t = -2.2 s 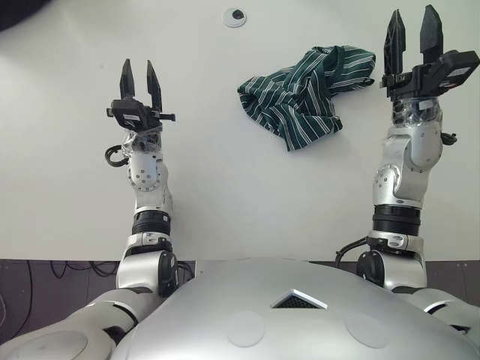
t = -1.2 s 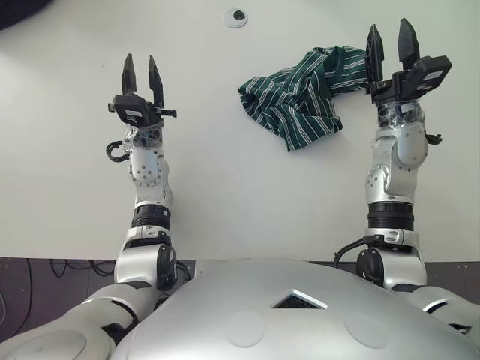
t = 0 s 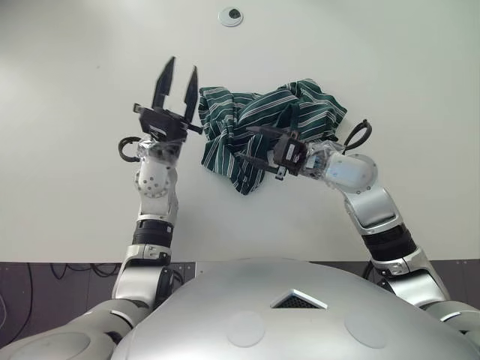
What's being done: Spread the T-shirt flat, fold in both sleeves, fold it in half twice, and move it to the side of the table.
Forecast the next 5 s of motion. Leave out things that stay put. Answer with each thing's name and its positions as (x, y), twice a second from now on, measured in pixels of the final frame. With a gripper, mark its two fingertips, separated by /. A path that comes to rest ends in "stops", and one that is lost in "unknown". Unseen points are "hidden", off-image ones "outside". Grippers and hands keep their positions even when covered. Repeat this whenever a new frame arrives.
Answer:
green striped T-shirt: (266, 128) (266, 128) (265, 129) (263, 129) (257, 133) (239, 145) stops
left gripper: (174, 56)/(195, 66) (242, 151)/(251, 169) (238, 163)/(244, 175) (233, 174)/(237, 181) (220, 184)/(221, 187) (182, 188)/(182, 192) (191, 192)/(192, 204) (190, 190)/(191, 202) (193, 185)/(195, 193) (202, 184)/(204, 190) (212, 183)/(213, 187)
right gripper: (236, 155)/(247, 128) (326, 87)/(346, 63) (326, 84)/(346, 60) (326, 82)/(347, 58) (321, 89)/(340, 65) (298, 130)/(309, 105) (299, 137)/(309, 113) (301, 138)/(311, 113) (299, 141)/(308, 118) (296, 146)/(305, 126) (292, 150)/(301, 134)

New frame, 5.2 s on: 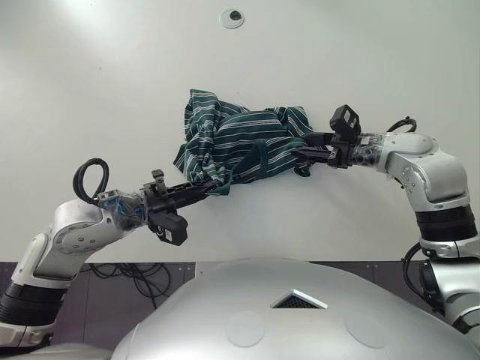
green striped T-shirt: (241, 142) (243, 119) (246, 85) (241, 26) (245, 20) (246, 135) (247, 166) (247, 171) (246, 175) (234, 173) (231, 173)
left gripper: (215, 182)/(217, 186) (188, 103)/(191, 109) (172, 56)/(175, 62) outside outside (182, 230)/(182, 236) (192, 239)/(192, 244) (204, 255)/(202, 268) (176, 193)/(176, 210) (146, 168)/(149, 184) (112, 190)/(121, 202)
right gripper: (291, 151)/(300, 137) (308, 102)/(312, 94) (318, 73)/(319, 67) outside outside (330, 217)/(330, 211) (325, 223)/(325, 217) (343, 228)/(342, 209) (324, 180)/(333, 158) (305, 147)/(314, 125) (301, 148)/(310, 126)

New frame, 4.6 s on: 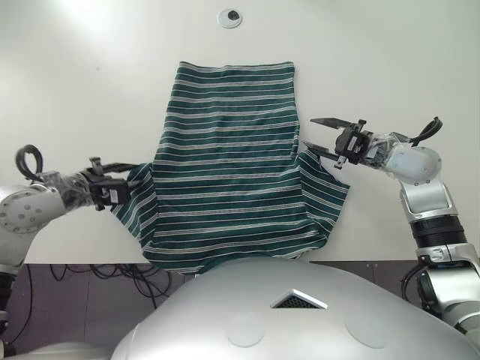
green striped T-shirt: (231, 173) (231, 173) (231, 173) (231, 172) (233, 171) (240, 170) (241, 170) (241, 170) (241, 170) (239, 170) (235, 169)
left gripper: (140, 166)/(144, 182) (105, 196)/(115, 207) (125, 210)/(134, 220) (129, 206)/(132, 210) (139, 194)/(141, 197) (181, 192)/(186, 198) (187, 200)/(201, 215) (177, 197)/(191, 222) (167, 195)/(182, 228) (163, 208)/(172, 243) (182, 206)/(181, 245)
right gripper: (301, 142)/(311, 120) (301, 149)/(310, 128) (301, 152)/(310, 131) (301, 155)/(310, 134) (301, 156)/(309, 136) (308, 159)/(317, 139) (330, 165)/(339, 151) (335, 179)/(341, 169) (341, 192)/(343, 186) (327, 201)/(328, 196) (290, 200)/(292, 195)

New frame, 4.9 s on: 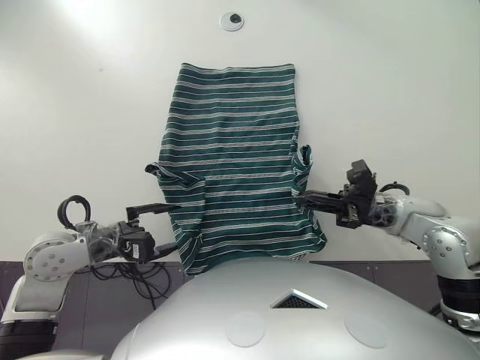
green striped T-shirt: (235, 169) (233, 168) (233, 168) (233, 168) (233, 168) (233, 170) (229, 163) (220, 140) (216, 130) (215, 125) (214, 123)
left gripper: (181, 206)/(181, 245) (182, 207)/(181, 245) (185, 214)/(183, 239) (188, 227)/(185, 236) (189, 228)/(186, 236) (196, 244)/(194, 251) (188, 225)/(187, 231) (155, 149)/(156, 155) (154, 117)/(155, 123) (155, 95)/(159, 101) (137, 75)/(142, 81)
right gripper: (295, 200)/(297, 196) (269, 197)/(271, 193) (302, 178)/(307, 164) (325, 221)/(327, 198) (309, 245)/(306, 219) (312, 245)/(310, 230) (308, 207)/(308, 199) (289, 118)/(291, 109) (278, 93)/(281, 87) (264, 80)/(267, 73) (271, 61)/(272, 53)

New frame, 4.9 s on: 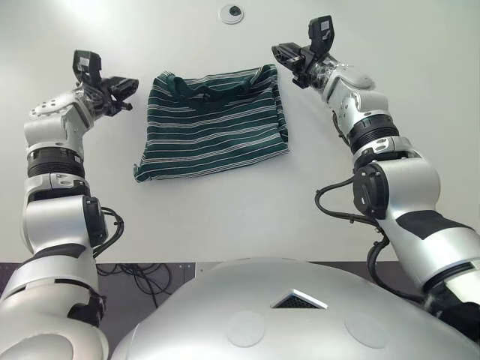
green striped T-shirt: (214, 123) (214, 123) (205, 118) (203, 135) (208, 132) (221, 133) (229, 134) (229, 134) (228, 135) (231, 147) (239, 177)
left gripper: (136, 81)/(138, 85) (141, 49)/(156, 68) (161, 106)/(162, 119) (203, 0)/(209, 1) (194, 67)/(198, 72) (201, 86)/(203, 94) (180, 124)/(185, 142) (174, 158)/(177, 183) (186, 168)/(185, 187) (190, 186)/(186, 198) (186, 216)/(184, 227)
right gripper: (273, 53)/(272, 47) (265, 92)/(269, 78) (262, 135)/(264, 121) (232, 146)/(229, 130) (253, 166)/(256, 153) (273, 169)/(274, 157) (303, 177)/(305, 162) (299, 189)/(301, 169) (278, 191)/(277, 171) (276, 202)/(274, 186) (294, 233)/(294, 220)

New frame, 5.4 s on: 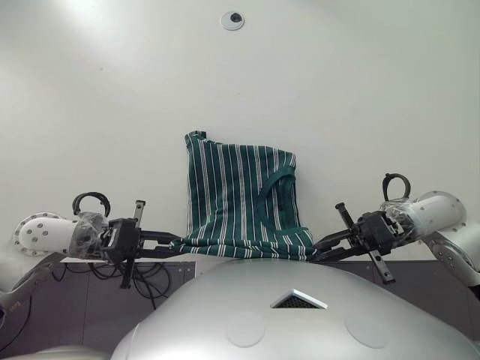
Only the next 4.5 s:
green striped T-shirt: (245, 201) (240, 184) (235, 172) (236, 167) (236, 163) (348, 92) stops
left gripper: (182, 239)/(182, 250) (180, 192)/(180, 201) (185, 151)/(185, 158) (151, 87)/(166, 92) (117, 22)/(147, 26) (137, 45)/(165, 51) (101, 30)/(133, 29) (135, 41)/(165, 46) (132, 34)/(163, 40) (136, 36)/(166, 41)
right gripper: (309, 257)/(311, 247) (300, 204)/(301, 197) (284, 154)/(285, 148) (263, 153)/(267, 141) (241, 151)/(250, 133) (368, 82)/(386, 78) (378, 13)/(404, 7) (329, 46)/(350, 38) (324, 52)/(346, 46) (327, 52)/(349, 46)

